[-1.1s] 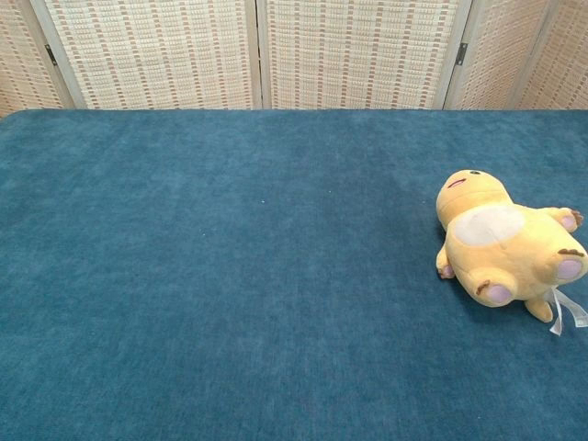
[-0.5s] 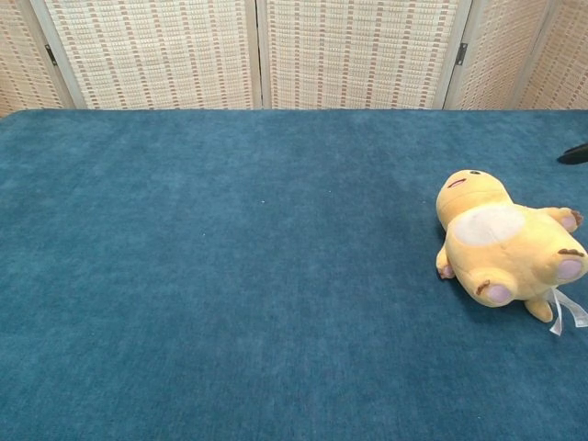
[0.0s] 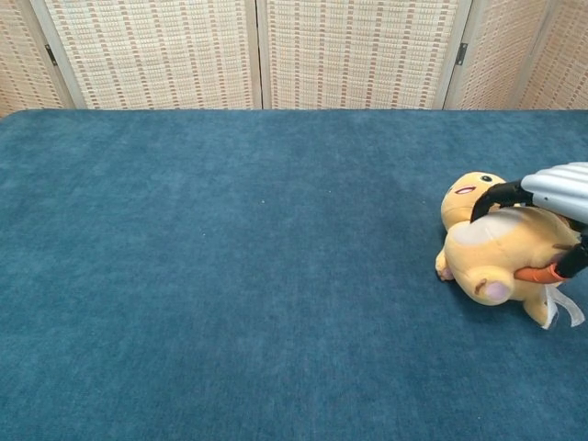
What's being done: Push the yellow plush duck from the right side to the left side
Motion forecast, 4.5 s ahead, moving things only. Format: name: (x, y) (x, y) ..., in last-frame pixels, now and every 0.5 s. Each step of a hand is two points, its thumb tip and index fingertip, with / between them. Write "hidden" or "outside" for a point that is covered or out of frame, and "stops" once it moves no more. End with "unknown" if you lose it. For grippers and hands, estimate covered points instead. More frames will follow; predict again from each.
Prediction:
yellow plush duck: (505, 243) (380, 234) (246, 256) (251, 261) (251, 261) (251, 261) (234, 259) (141, 249) (34, 248) (17, 279)
right robot hand: (514, 274)/(471, 221) (388, 264)/(347, 212) (258, 289)/(210, 223) (327, 291)/(261, 167) (559, 251)/(516, 99) outside outside outside outside outside
left robot hand: outside outside outside outside outside (205, 314)/(278, 201) (263, 308)/(311, 237) (178, 264)/(190, 237) (66, 274)/(93, 225) (35, 340)/(95, 233)

